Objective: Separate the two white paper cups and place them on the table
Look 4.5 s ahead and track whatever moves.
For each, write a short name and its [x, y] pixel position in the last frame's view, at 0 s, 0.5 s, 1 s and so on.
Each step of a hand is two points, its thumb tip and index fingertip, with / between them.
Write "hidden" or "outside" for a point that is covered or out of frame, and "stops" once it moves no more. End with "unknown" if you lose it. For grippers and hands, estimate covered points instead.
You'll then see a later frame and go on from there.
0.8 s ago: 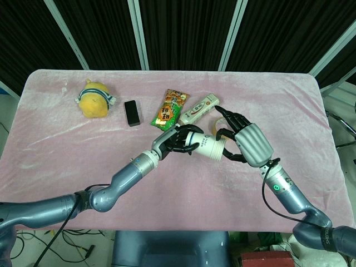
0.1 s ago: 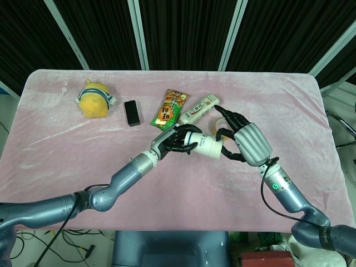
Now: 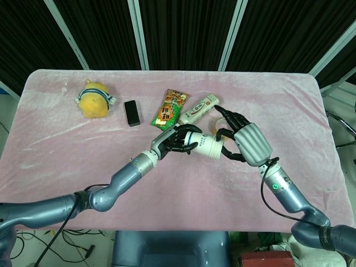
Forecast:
white paper cup stack: [201, 144] [202, 146] [192, 139] [179, 136] [152, 143] [138, 149] [140, 157] [142, 160] stops
white paper cup stack: [207, 146] [208, 147] [218, 148] [229, 148] [244, 158] [248, 175] [247, 177] [245, 172] stops
left robot hand: [197, 144]/[202, 132] [199, 145]/[203, 133] [188, 138]/[192, 127] [175, 136]/[179, 123] [150, 146]/[156, 132] [137, 155]/[147, 140] [137, 164]/[149, 144] [136, 168]/[151, 142] [133, 163]/[149, 135] [98, 157]/[108, 123]
right robot hand: [221, 148]/[217, 140] [222, 150]/[219, 143] [230, 147]/[228, 140] [240, 145]/[238, 139] [249, 153]/[248, 148] [248, 168]/[247, 164] [246, 169]/[244, 166] [244, 167]/[239, 160] [249, 160]/[239, 141] [294, 143]/[295, 111]

